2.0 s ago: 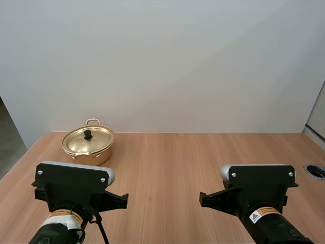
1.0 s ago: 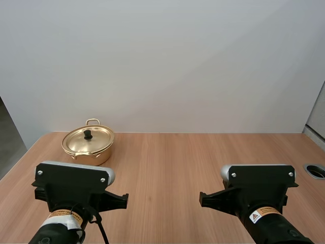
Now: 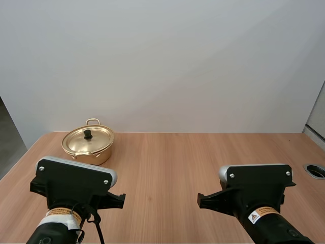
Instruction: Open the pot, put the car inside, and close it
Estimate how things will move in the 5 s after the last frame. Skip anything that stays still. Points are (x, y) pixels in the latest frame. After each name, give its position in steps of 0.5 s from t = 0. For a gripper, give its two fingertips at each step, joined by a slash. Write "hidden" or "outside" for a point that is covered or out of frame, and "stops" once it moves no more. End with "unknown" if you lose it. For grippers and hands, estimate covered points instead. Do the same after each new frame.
robot's left gripper: (94, 170)/(94, 170) (89, 159)/(89, 159) (70, 90)/(70, 90) (53, 67)/(53, 67) (71, 101)/(71, 101) (64, 120)/(64, 120) (62, 117)/(79, 119) (66, 113)/(91, 120) (73, 120)/(97, 127) (82, 125)/(103, 131) (82, 122)/(104, 127)
robot's right gripper: (226, 181)/(226, 181) (227, 179)/(227, 179) (234, 137)/(234, 137) (244, 95)/(244, 95) (239, 122)/(239, 122) (270, 160)/(270, 160) (288, 159)/(288, 159) (289, 157)/(317, 140) (294, 158)/(322, 136) (293, 158)/(321, 137) (294, 158)/(324, 139)

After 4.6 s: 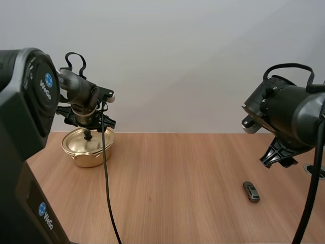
gold pot lid with black knob: (88, 140) (88, 140) (88, 140) (88, 137) (80, 105) (64, 81) (69, 85) (64, 87) (61, 87) (57, 86) (38, 61)
small gray toy car: (251, 192) (251, 192) (251, 192) (251, 192) (251, 192) (251, 192) (251, 192) (251, 192) (252, 192) (253, 192) (254, 151)
robot's left gripper: (82, 124)/(104, 130) (83, 122)/(104, 128) (84, 129)/(105, 135) (88, 133)/(97, 135) (80, 101)/(89, 103) (63, 71)/(74, 73) (66, 75)/(78, 77) (58, 72)/(71, 74) (56, 79)/(69, 82) (55, 78)/(69, 80) (28, 48)/(46, 51)
robot's right gripper: (294, 159)/(322, 138) (294, 158)/(324, 139) (294, 158)/(324, 139) (294, 158)/(324, 139) (293, 159)/(323, 139) (250, 154)/(280, 146) (242, 172)/(272, 172) (249, 191)/(279, 193) (242, 192)/(269, 193) (246, 198)/(258, 198) (251, 146)/(263, 145)

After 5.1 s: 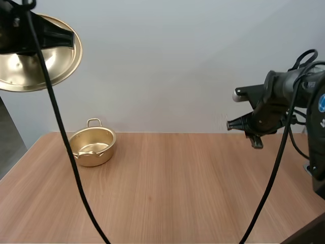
gold pot lid with black knob: (32, 53) (9, 55) (0, 52) (0, 50) (0, 49) (0, 49) (0, 49) (0, 49) (0, 50) (0, 57) (20, 84)
small gray toy car: (254, 138) (208, 109) (141, 120) (111, 123) (97, 128) (93, 135) (88, 140) (94, 142) (100, 144) stops
robot's left gripper: (15, 39)/(35, 43) outside/(5, 44) outside outside outside outside outside outside outside outside (10, 74)/(29, 80)
robot's right gripper: (249, 135)/(261, 134) (199, 106)/(209, 104) (133, 118)/(142, 116) (102, 123)/(110, 119) (89, 128)/(97, 123) (86, 135)/(93, 131) (81, 141)/(88, 136) (87, 137)/(97, 131) (81, 128)/(97, 118) (102, 122)/(102, 122) (148, 43)/(148, 43)

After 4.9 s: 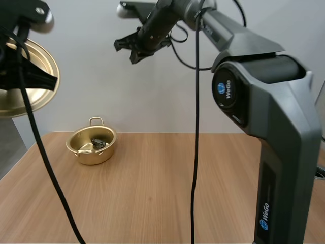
gold pot lid with black knob: (7, 77) (65, 109) (86, 121) (80, 119) (87, 131) (92, 136) (92, 138) (90, 137) (88, 136) stops
robot's left gripper: outside/(10, 68) (61, 97)/(73, 100) (86, 117)/(96, 119) (79, 112)/(88, 113) (86, 125)/(95, 126) (91, 131)/(99, 132) (91, 133)/(99, 134) (88, 137)/(102, 138) (81, 129)/(101, 135) (90, 81)/(90, 81) (70, 21)/(71, 21)
robot's right gripper: (135, 61)/(135, 61) outside outside outside outside outside outside outside outside outside outside

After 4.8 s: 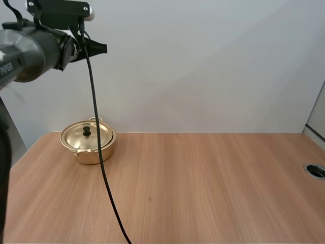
gold pot lid with black knob: (86, 135) (86, 135) (86, 135) (86, 135) (86, 135) (86, 135) (86, 135) (87, 134) (87, 128) (89, 132) (89, 136)
robot's left gripper: (80, 46)/(80, 46) outside outside (73, 55)/(74, 55) (71, 105)/(95, 107) (77, 118)/(100, 120) (80, 125)/(102, 129) (85, 129)/(94, 130) (84, 121)/(93, 122) (86, 125)/(95, 125) (88, 132)/(97, 132)
robot's right gripper: outside outside (271, 26)/(271, 26) outside outside outside outside outside outside outside outside

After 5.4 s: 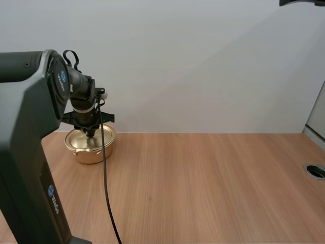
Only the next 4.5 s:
robot's left gripper: (89, 134)/(97, 134) (90, 130)/(110, 133) (88, 112)/(110, 116) (85, 105)/(85, 105) (72, 65)/(73, 65) (66, 50)/(66, 50) (81, 69)/(81, 69) (88, 146)/(88, 146) (91, 174)/(91, 174) (91, 171)/(91, 171)
robot's right gripper: outside outside outside outside (279, 33)/(279, 33) (250, 85)/(250, 85) (228, 136)/(228, 136) (240, 176)/(240, 176) (241, 161)/(241, 161) (243, 182)/(243, 182)

